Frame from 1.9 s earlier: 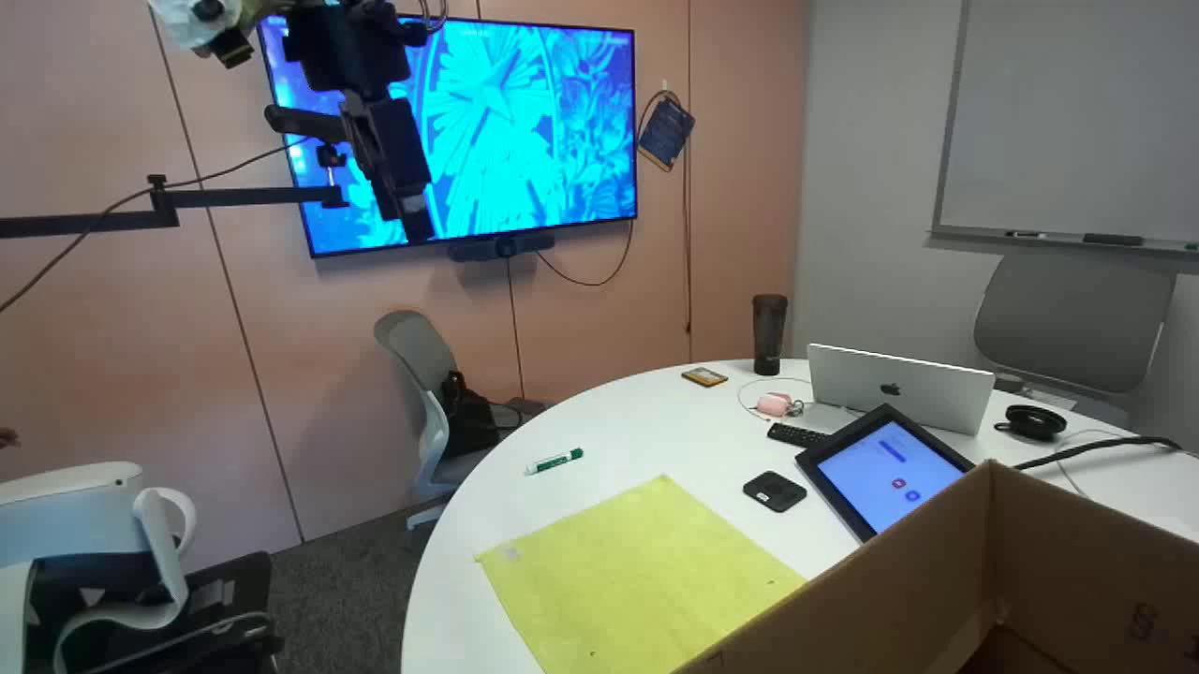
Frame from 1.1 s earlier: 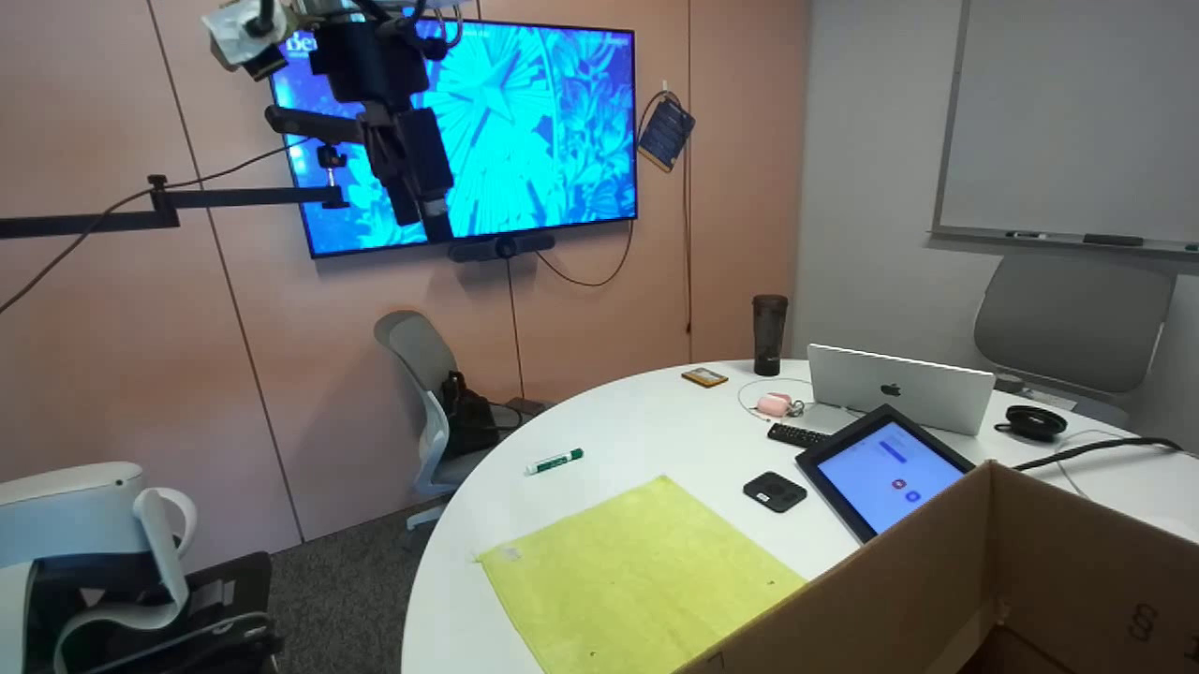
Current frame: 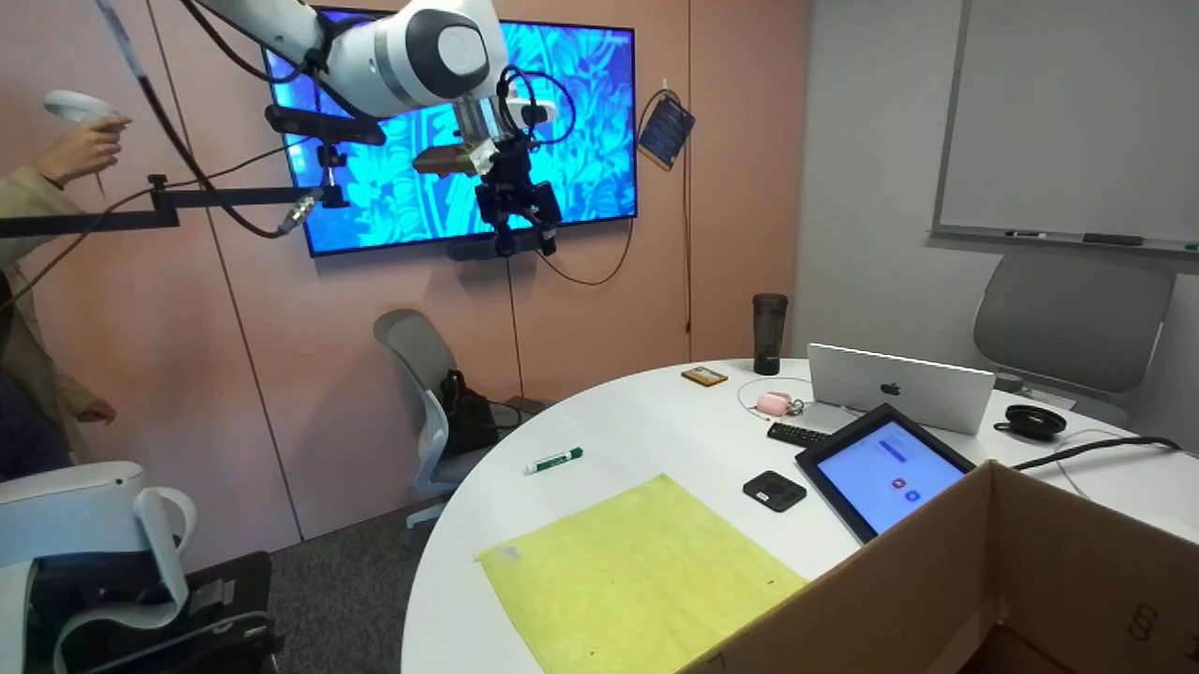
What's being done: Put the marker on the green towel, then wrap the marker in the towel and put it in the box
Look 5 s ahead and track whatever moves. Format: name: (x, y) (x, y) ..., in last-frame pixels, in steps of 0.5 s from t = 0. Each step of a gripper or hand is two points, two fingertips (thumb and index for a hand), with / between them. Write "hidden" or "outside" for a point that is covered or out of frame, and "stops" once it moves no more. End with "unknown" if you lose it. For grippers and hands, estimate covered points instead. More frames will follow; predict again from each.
human hand with controller on the left: (97, 120)/(131, 120) (154, 210)/(184, 209) (157, 268)/(192, 267) (141, 296)/(169, 301) (127, 322)/(156, 324) outside outside outside outside (56, 328)/(94, 324) (71, 332)/(105, 328)
human hand on the right: (109, 408)/(112, 423) (88, 405)/(87, 420) (78, 407)/(76, 421) (75, 408)/(71, 423) (76, 409)/(72, 424) (96, 402)/(94, 419) (107, 399)/(107, 414) (116, 395)/(118, 410) (112, 393)/(112, 409) stops
gripper: (552, 252)/(514, 249) (555, 305)/(521, 302) (563, 373)/(531, 368) (575, 415)/(544, 407) (563, 435)/(534, 423) (554, 436)/(526, 422) (547, 421)/(521, 405) (545, 431)/(520, 413) (545, 440)/(522, 419) (546, 456)/(525, 435) (550, 472)/(530, 452)

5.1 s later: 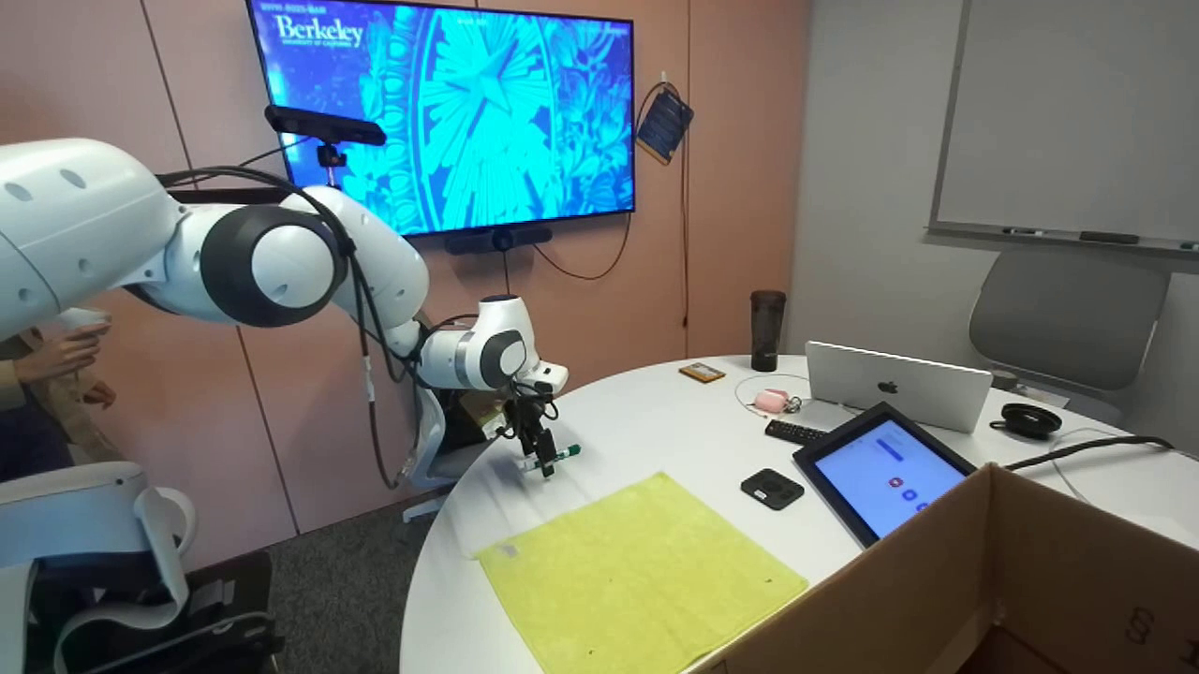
green and white marker: (553, 459) (553, 459) (553, 459) (555, 461) (558, 462) (580, 448) (603, 449) (608, 491) (616, 532) (621, 554) (622, 569)
human hand with controller on the left: (75, 333)/(109, 330) (94, 343)/(127, 339) (97, 344)/(129, 343) outside outside outside outside outside outside outside outside
gripper: (550, 472)/(531, 453) (558, 471)/(540, 452) (560, 473)/(546, 457) (557, 466)/(553, 462) (557, 466)/(554, 463) (580, 450)/(577, 447) (603, 454)/(600, 451) (605, 497)/(603, 493) (612, 538)/(609, 533) (619, 569)/(616, 564) (620, 582)/(617, 577)

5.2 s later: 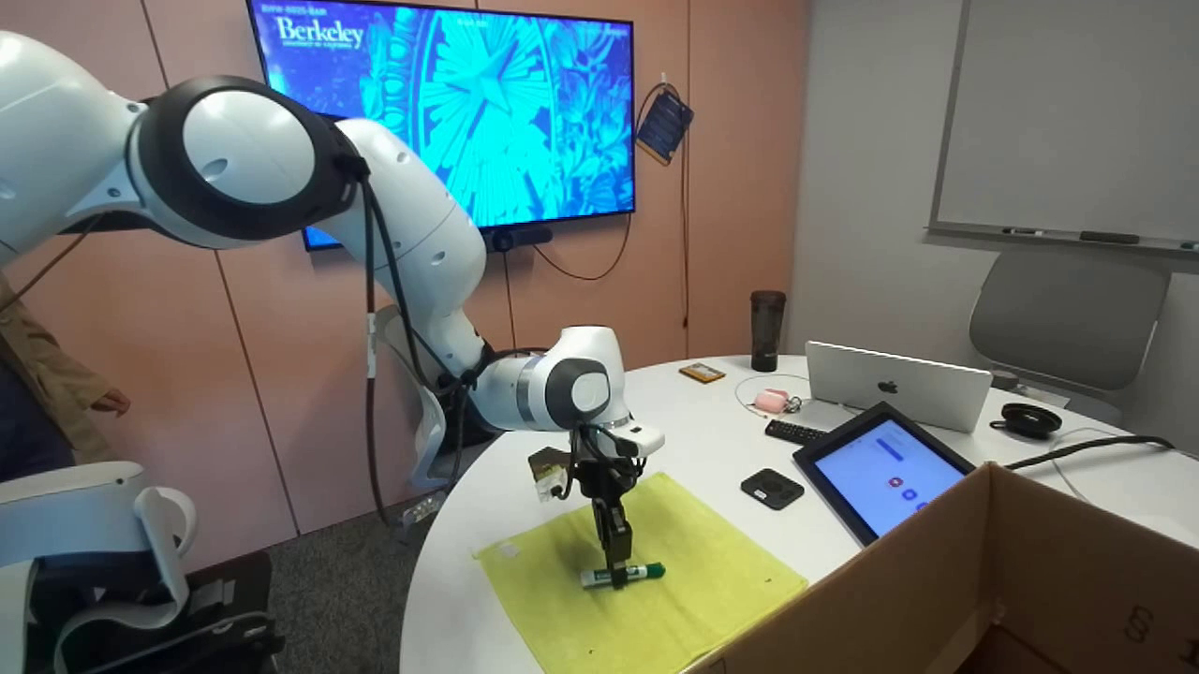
gripper: (621, 581)/(617, 576) (629, 576)/(616, 555) (639, 565)/(623, 535) (620, 615)/(614, 572) (585, 672)/(592, 619) outside/(583, 642) outside/(599, 648) outside/(603, 658) outside/(603, 654) outside/(606, 657) (614, 658)/(613, 654)

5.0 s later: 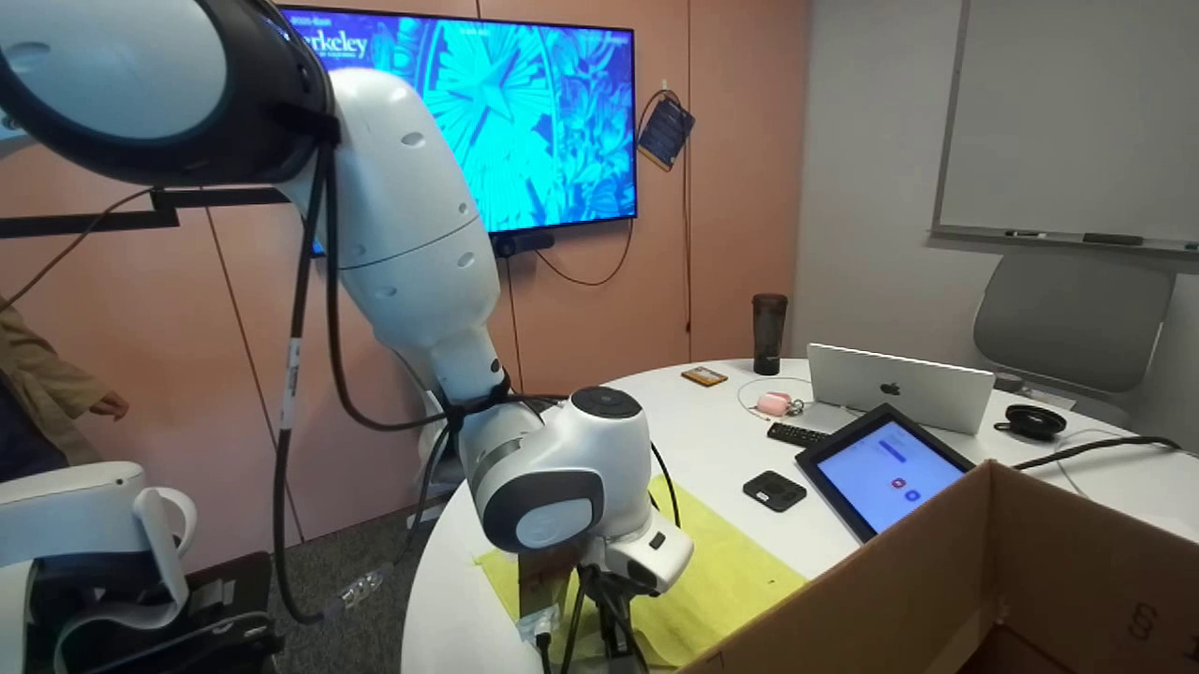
yellow-green towel: (637, 582) (641, 571) (638, 550) (601, 529) (564, 528) stops
human hand on the right: (124, 403)/(122, 419) (122, 403)/(120, 420) (119, 405)/(118, 421) (119, 406)/(119, 421) (121, 406)/(121, 421) (124, 406)/(125, 421) (127, 406)/(129, 421) (132, 406)/(135, 421) (139, 404)/(142, 421) (142, 397)/(145, 413) (145, 389)/(149, 406)
gripper: (614, 658)/(613, 654) (619, 633)/(618, 629) (617, 541)/(615, 539) (551, 477)/(548, 476) (521, 517)/(519, 517) (542, 497)/(513, 496) (557, 459)/(512, 454) (553, 485)/(507, 476) (533, 523)/(478, 518) (525, 552)/(464, 561) (519, 559)/(460, 578)

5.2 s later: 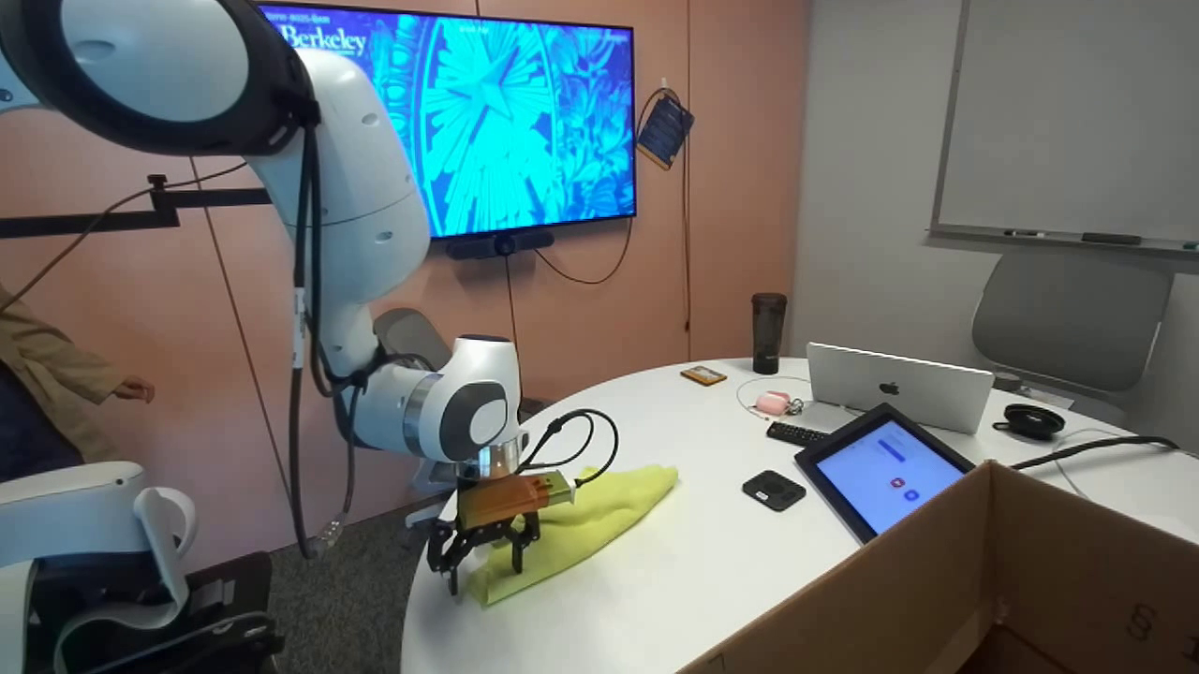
human hand with controller on the left: outside outside outside outside outside outside outside (8, 330)/(37, 330) (10, 325)/(42, 323) (13, 318)/(49, 314) (23, 309)/(62, 301)
gripper: (516, 567)/(457, 587) (514, 581)/(457, 604) (513, 585)/(476, 601) (506, 591)/(504, 591) (509, 587)/(506, 588) (519, 557)/(516, 558) (528, 505)/(526, 506) (540, 482)/(537, 482) (543, 497)/(541, 496) (561, 502)/(559, 502) (581, 493)/(561, 488)

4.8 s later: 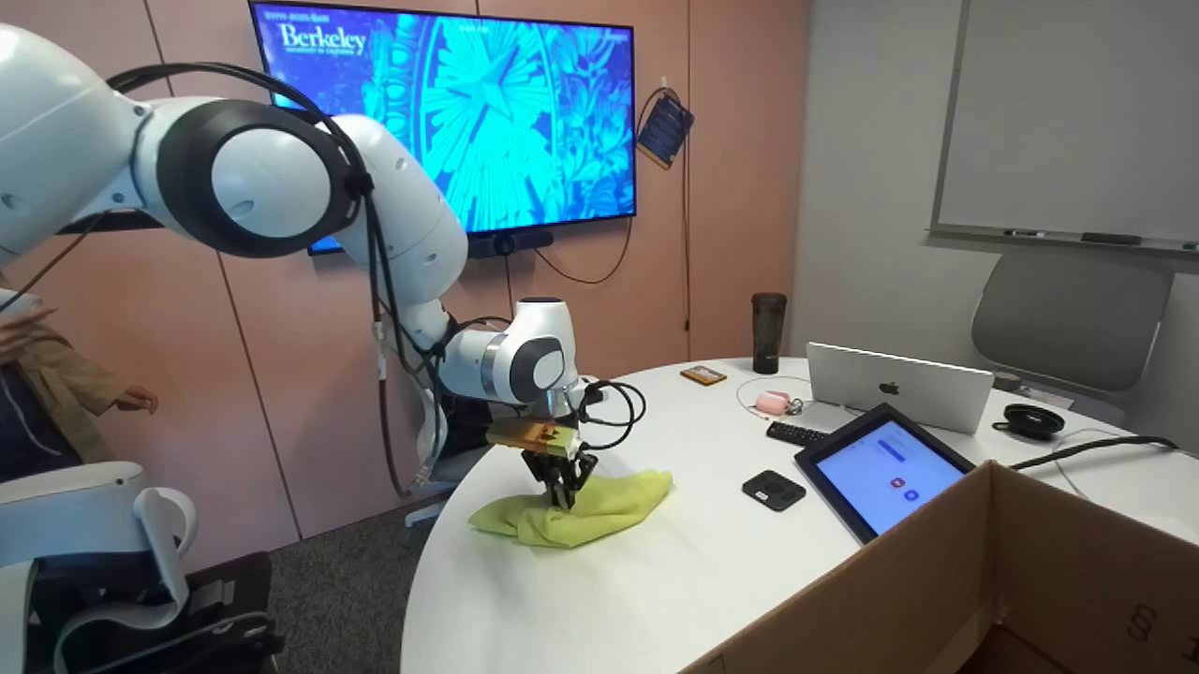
yellow-green towel: (571, 511) (571, 511) (571, 511) (571, 511) (571, 511) (571, 511) (572, 511) (575, 511) (608, 514) (646, 521) (646, 513)
human hand with controller on the left: (15, 315)/(52, 309) (39, 307)/(81, 299) (71, 335)/(114, 329) (90, 347)/(133, 341) (106, 358)/(147, 352) (114, 374)/(153, 369) (115, 386)/(152, 384) (112, 386)/(141, 390) (112, 388)/(142, 391) outside outside
gripper: (571, 504)/(560, 502) (594, 470)/(562, 460) (605, 461)/(571, 448) (631, 478)/(601, 462) (656, 481)/(627, 463) (663, 495)/(641, 479) (659, 508)/(643, 494) (653, 501)/(652, 500) (685, 517)/(684, 516) (725, 537)/(724, 536) (717, 496)/(716, 495)

